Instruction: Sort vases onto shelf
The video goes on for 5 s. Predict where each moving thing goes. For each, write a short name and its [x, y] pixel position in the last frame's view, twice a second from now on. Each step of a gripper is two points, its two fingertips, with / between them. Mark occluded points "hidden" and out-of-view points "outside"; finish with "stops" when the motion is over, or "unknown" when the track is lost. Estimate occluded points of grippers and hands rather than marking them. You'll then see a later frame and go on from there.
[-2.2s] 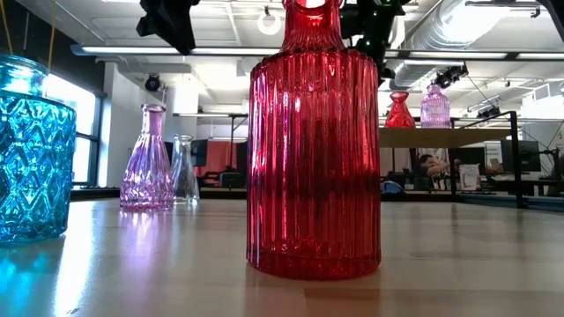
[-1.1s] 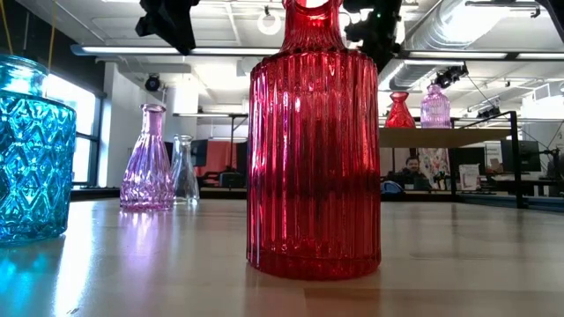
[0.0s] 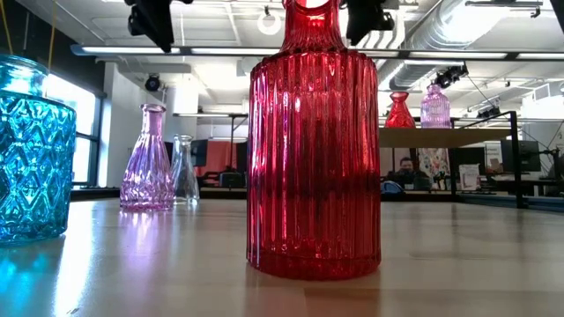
robot's left gripper: [169, 52]/[171, 45] [164, 41]/[163, 32] [155, 28]/[151, 17] [147, 19]/[141, 6] [140, 13]/outside [134, 8]/outside [134, 8]/outside [134, 8]/outside [136, 9]/outside [142, 14]/[137, 1] [145, 17]/[141, 5]
robot's right gripper: [351, 40]/[354, 45] [348, 17]/[352, 23] [351, 0]/[355, 8] [344, 27]/[347, 33] [338, 66]/[343, 71] [335, 78]/[341, 82] [336, 78]/[341, 81] [337, 69]/[342, 73] [378, 76]/[383, 78] [430, 79]/[436, 82] [392, 90]/[400, 98]

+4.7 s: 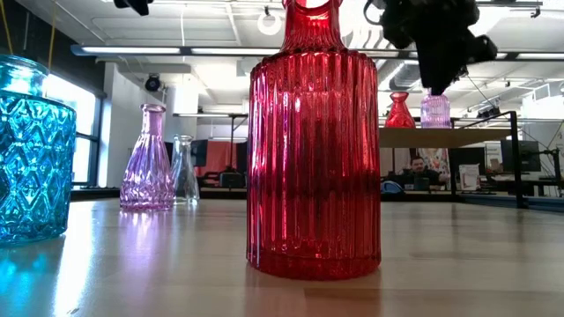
robot's left gripper: [145, 16]/[141, 4] [145, 17]/[141, 5] [146, 17]/[142, 5] [146, 17]/[142, 5] [146, 17]/[142, 5] [146, 17]/[142, 5] [146, 18]/[142, 6] [147, 18]/[143, 7] [147, 18]/[143, 7] [147, 18]/[143, 6] [152, 22]/[150, 12]
robot's right gripper: [427, 88]/[434, 93] [382, 90]/[390, 97] [364, 110]/[373, 117] [352, 121]/[362, 128] [350, 130]/[359, 137] [353, 137]/[356, 140] [355, 138]/[355, 138] [345, 111]/[345, 111] [330, 62]/[330, 62] [330, 48]/[330, 48] [338, 68]/[338, 68]

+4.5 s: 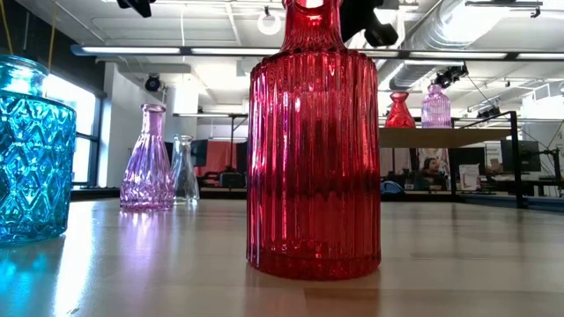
robot's left gripper: [147, 18]/[143, 6] [152, 22]/[150, 12] [171, 37]/[171, 29] [178, 42]/[179, 36] stops
robot's right gripper: [330, 48]/[330, 48] [338, 68]/[338, 68] [332, 67]/[332, 67] [330, 78]/[330, 78] [327, 86]/[327, 86] [327, 87]/[327, 88] [324, 86]/[328, 90] [326, 70]/[331, 74] [340, 80]/[345, 84] [336, 89]/[341, 93] [329, 91]/[334, 95]

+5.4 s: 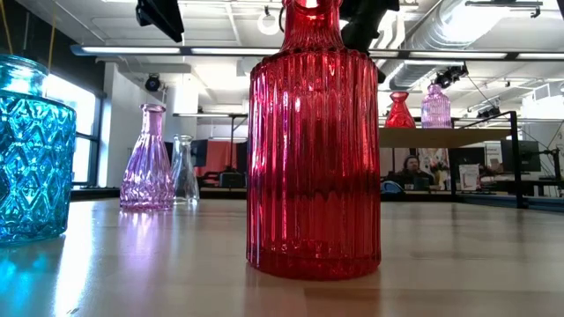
robot's right gripper: [328, 94]/[333, 98] [324, 90]/[329, 94] [312, 91]/[318, 96] [318, 98]/[324, 101] [321, 100]/[326, 103] [308, 90]/[313, 94] [291, 76]/[295, 81] [302, 76]/[307, 80] [300, 81]/[305, 85] [303, 83]/[308, 87] [307, 86]/[312, 89]

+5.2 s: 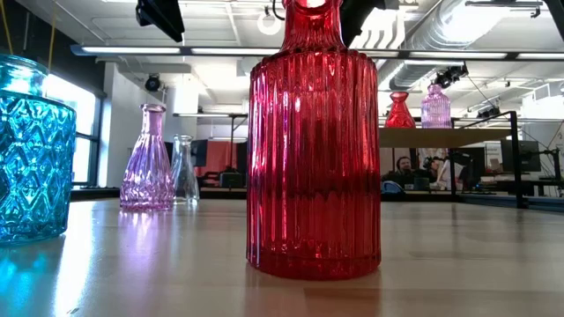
robot's left gripper: [181, 42]/[182, 35] [181, 42]/[182, 35] [181, 42]/[182, 35] [167, 35]/[166, 25] [144, 42]/[140, 33] [139, 83]/[132, 79] [153, 102]/[145, 101] [156, 109]/[148, 109] [160, 121]/[154, 122] [156, 120]/[154, 120] [154, 118]/[153, 118]
robot's right gripper: [307, 86]/[312, 89] [307, 85]/[312, 89] [306, 53]/[311, 59] [316, 29]/[321, 37] [324, 5]/[330, 14] stops

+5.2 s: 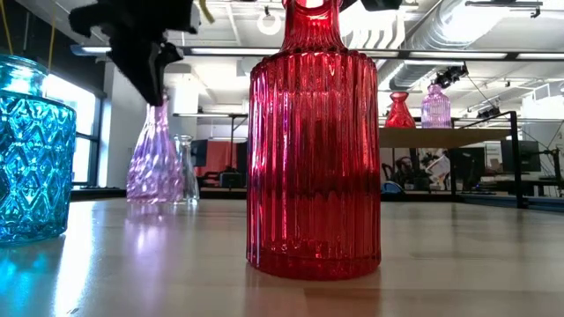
tall purple glass vase: [155, 154] [187, 121] [216, 80] [236, 53] [251, 38] [259, 28] [258, 28] [257, 30] [257, 35] [260, 41] [267, 19]
robot's left gripper: [159, 107]/[157, 107] [180, 74]/[178, 73] [204, 30]/[203, 29] [208, 7]/[207, 5] outside outside outside outside outside outside outside
robot's right gripper: outside/[333, 14] outside/[331, 24] outside/[277, 10] [236, 3]/[250, 26] outside/[236, 17] outside/[237, 17] [230, 1]/[234, 9] [230, 1]/[234, 9] [230, 1]/[234, 9] [237, 10]/[241, 18] outside/[249, 0]

